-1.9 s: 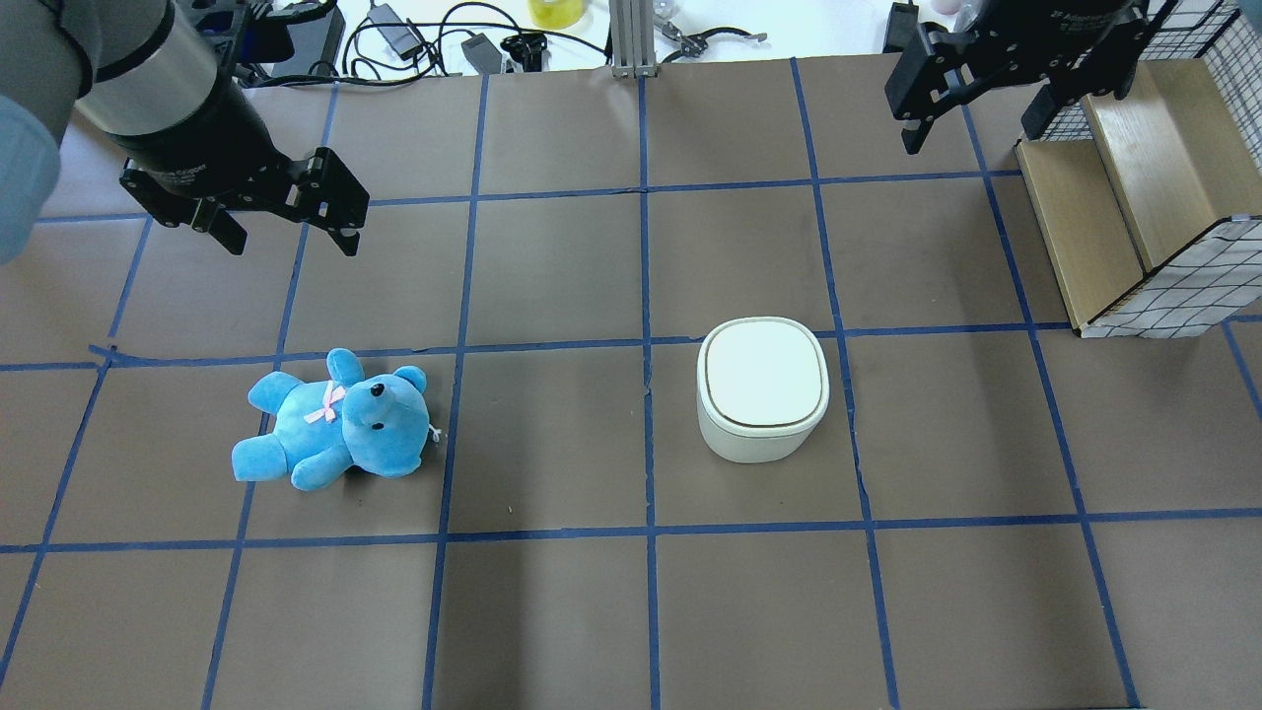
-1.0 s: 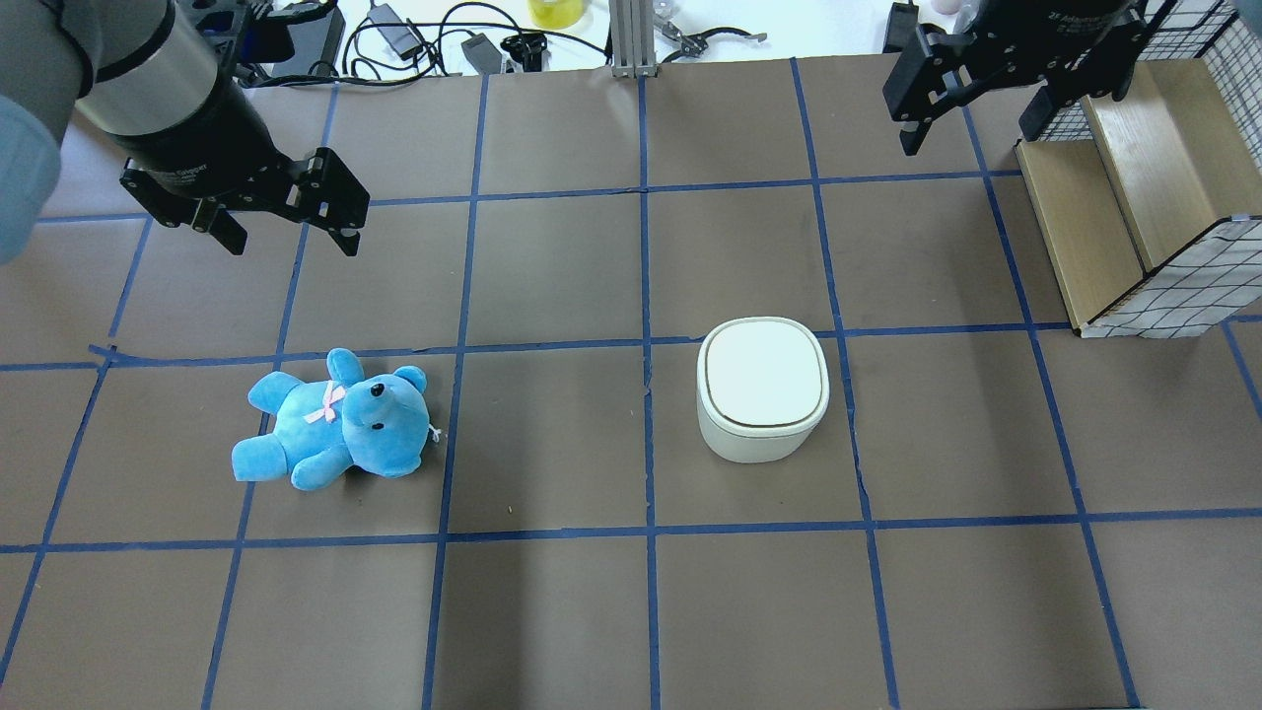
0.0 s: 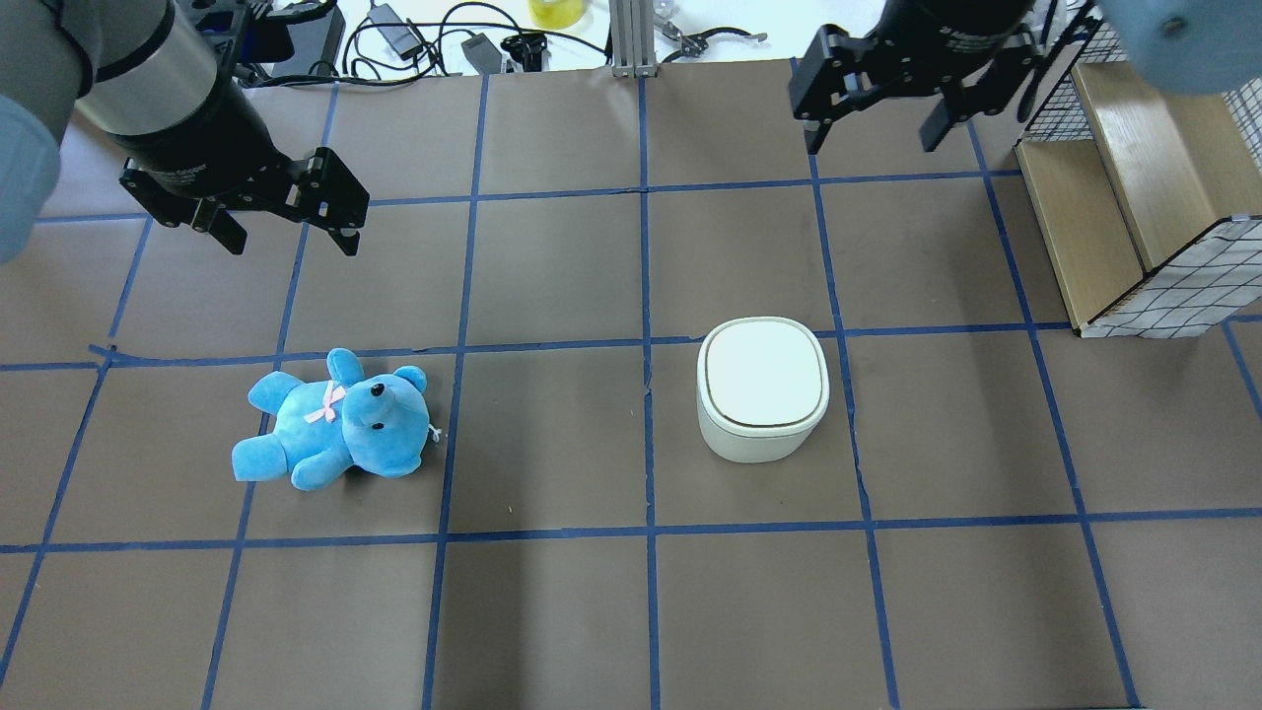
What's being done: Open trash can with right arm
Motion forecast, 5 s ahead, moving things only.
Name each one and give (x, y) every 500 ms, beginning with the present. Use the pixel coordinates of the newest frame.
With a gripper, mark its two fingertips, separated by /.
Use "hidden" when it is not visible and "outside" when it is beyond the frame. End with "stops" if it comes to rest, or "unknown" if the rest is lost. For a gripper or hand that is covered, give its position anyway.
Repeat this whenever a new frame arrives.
robot's right gripper: (821, 145)/(928, 143) (681, 197)/(775, 195) (698, 301)/(733, 296) (755, 344)/(765, 341) (782, 340)/(783, 339) (775, 341)/(775, 341) (771, 352)/(771, 351) (767, 353)/(768, 353) (765, 351)/(765, 351) (772, 343)/(772, 343) (778, 305)/(782, 304)

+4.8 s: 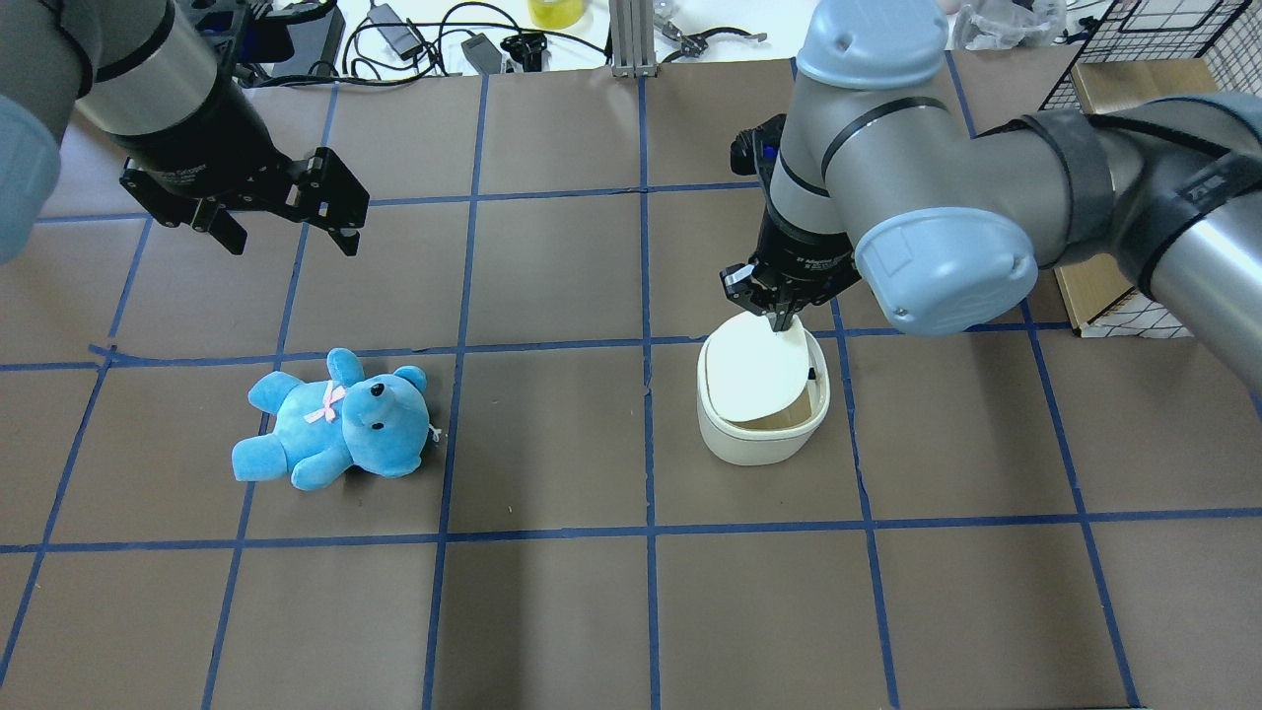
robot's right gripper: (778, 327)/(779, 327) (781, 245)/(801, 241) (811, 152)/(910, 132) (876, 120)/(982, 100) (933, 110)/(1037, 93) (956, 106)/(1059, 93) (937, 107)/(1041, 101) (866, 114)/(968, 111) (825, 141)/(928, 135) (888, 122)/(990, 111) (908, 120)/(1011, 109)

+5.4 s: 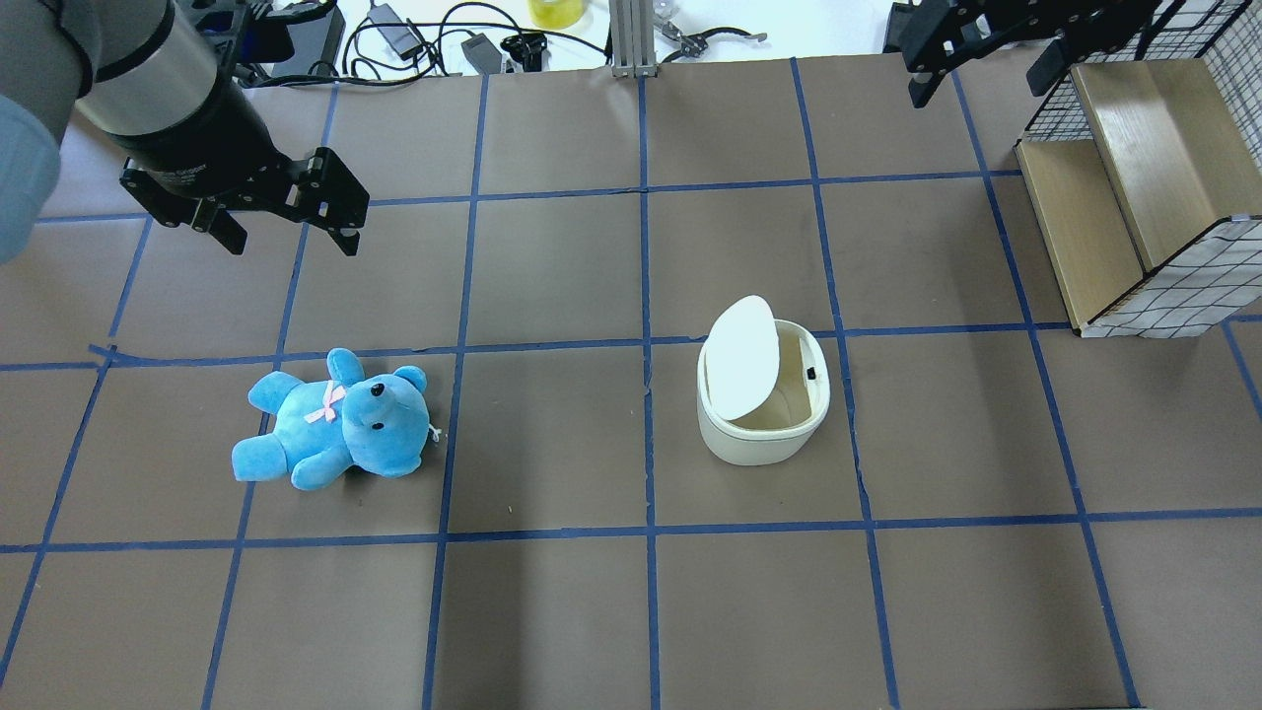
robot's right gripper: (918, 98)/(1028, 87) (866, 113)/(979, 102) (862, 141)/(967, 129) (859, 148)/(965, 136) (878, 150)/(986, 135) (885, 173)/(994, 158) stops

